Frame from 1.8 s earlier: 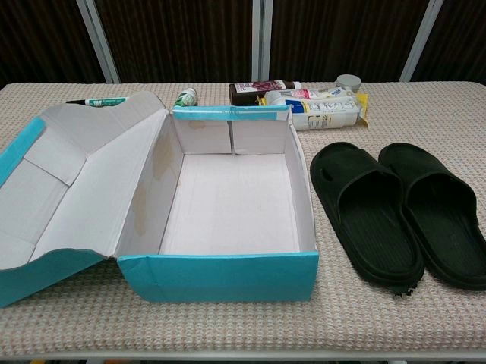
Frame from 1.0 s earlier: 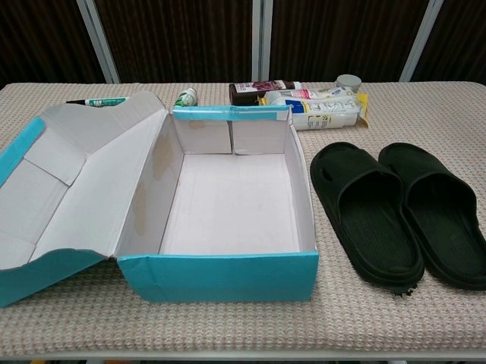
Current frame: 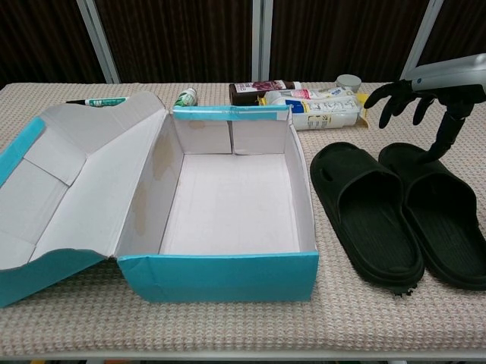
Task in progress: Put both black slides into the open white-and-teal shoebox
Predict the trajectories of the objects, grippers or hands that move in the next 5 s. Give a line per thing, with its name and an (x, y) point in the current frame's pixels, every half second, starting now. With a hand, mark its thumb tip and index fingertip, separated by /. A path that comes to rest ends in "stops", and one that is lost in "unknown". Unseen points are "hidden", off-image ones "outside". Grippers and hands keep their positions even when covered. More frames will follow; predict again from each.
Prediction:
black slide with frayed heel: (366, 215) (366, 215) (366, 214) (364, 213) (362, 212) (361, 203) (373, 157) (359, 96) (295, 69) (245, 76) (218, 104)
five-fingered robot hand: (419, 161)/(365, 106) (394, 168)/(346, 115) (373, 175)/(329, 123) (369, 176)/(323, 129) (365, 175)/(320, 127) (368, 168)/(325, 118) (387, 116)/(344, 65) (378, 54)/(338, 13) (321, 29)/(288, 0) (275, 41)/(248, 0) (246, 73)/(225, 17)

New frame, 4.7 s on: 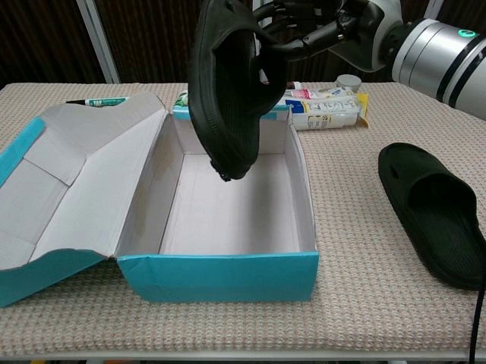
black slide with frayed heel: (234, 82) (207, 119) (188, 142) (174, 155) (167, 159) (179, 159) (197, 162) (212, 175) (212, 190) (205, 195) (203, 193)
five-fingered robot hand: (264, 52)/(239, 0) (234, 88)/(215, 28) (214, 110)/(196, 47) (204, 123)/(185, 57) (199, 132)/(180, 66) (212, 151)/(187, 86) (225, 159)/(196, 91) (236, 170)/(202, 105) (235, 180)/(192, 124) (228, 183)/(190, 121) (227, 158)/(193, 84)

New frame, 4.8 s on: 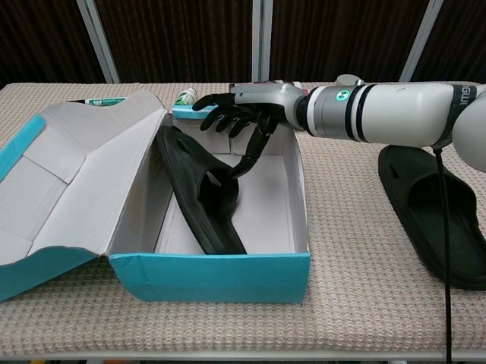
black slide: (436, 215) (436, 215) (436, 215) (436, 215) (436, 215) (436, 215) (437, 217) (431, 198) (409, 139) (336, 114) (282, 120)
five-fingered robot hand: (226, 177)/(194, 108) (230, 130)/(191, 48) (325, 99)/(283, 16) (431, 137)/(380, 69) (453, 171)/(400, 111) (446, 187)/(390, 134) (439, 183)/(383, 130) (434, 161)/(385, 100) (425, 96)/(382, 25) (356, 67)/(317, 3) (305, 75)/(268, 7)

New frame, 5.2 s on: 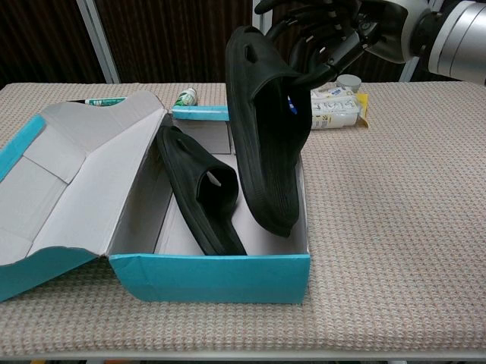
black slide: (268, 127) (265, 150) (262, 163) (269, 172) (268, 177) (267, 179) (267, 178) (267, 177) (268, 179) (270, 186) (270, 195)
five-fingered robot hand: (292, 84)/(256, 11) (287, 109)/(250, 40) (285, 123)/(250, 61) (292, 144)/(258, 86) (290, 156)/(254, 101) (293, 153)/(254, 81) (309, 142)/(262, 64) (300, 122)/(249, 37) (267, 119)/(220, 38) (259, 142)/(219, 70) (260, 162)/(221, 96)

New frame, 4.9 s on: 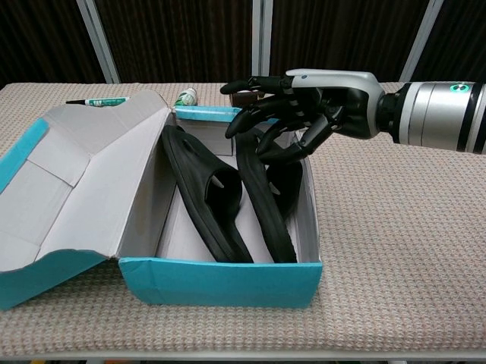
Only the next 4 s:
black slide: (270, 194) (270, 201) (265, 202) (263, 198) (260, 195) (260, 196) stops
five-fingered robot hand: (260, 158)/(221, 91) (260, 178)/(219, 114) (260, 193)/(218, 132) (255, 178)/(209, 109) (252, 170)/(199, 92) (252, 173)/(200, 96) (256, 171)/(204, 94) (344, 108)/(298, 40) (409, 61)/(368, 0)

